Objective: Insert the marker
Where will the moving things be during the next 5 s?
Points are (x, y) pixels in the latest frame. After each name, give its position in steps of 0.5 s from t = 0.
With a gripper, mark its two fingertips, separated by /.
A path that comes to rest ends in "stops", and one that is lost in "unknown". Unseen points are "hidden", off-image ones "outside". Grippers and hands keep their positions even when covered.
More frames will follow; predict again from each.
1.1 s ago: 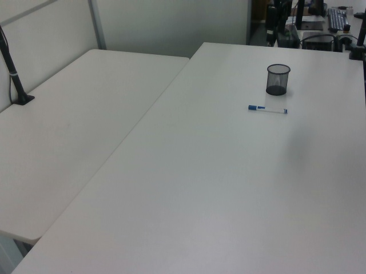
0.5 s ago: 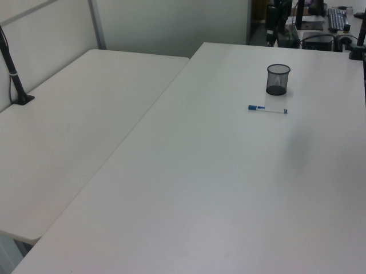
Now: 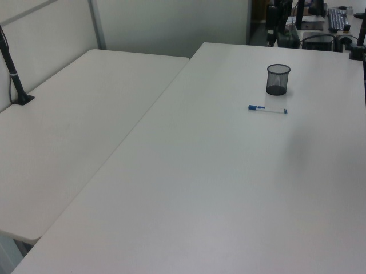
blue and white marker: (268, 109) (268, 109) (268, 109) (268, 109) (268, 109) (268, 109) (267, 106) (266, 72) (269, 54) (272, 47) (271, 57)
gripper: (280, 32)/(271, 40) (280, 31)/(276, 40) (271, 44)/(266, 56) (263, 70)/(257, 82) (263, 88)/(256, 100) (259, 103)/(253, 111) (256, 106)/(255, 108) (255, 69)/(253, 70) (260, 41)/(258, 43) (263, 37)/(261, 39) (263, 48)/(261, 50)

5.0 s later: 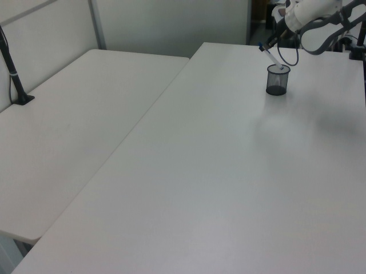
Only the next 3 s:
blue and white marker: (271, 56) (270, 65) (275, 75) stops
gripper: (263, 47)/(261, 49) (261, 56)/(259, 58) (264, 51)/(258, 58) (267, 43)/(257, 51) (266, 32)/(254, 38) (281, 32)/(267, 39) (284, 34)/(272, 40)

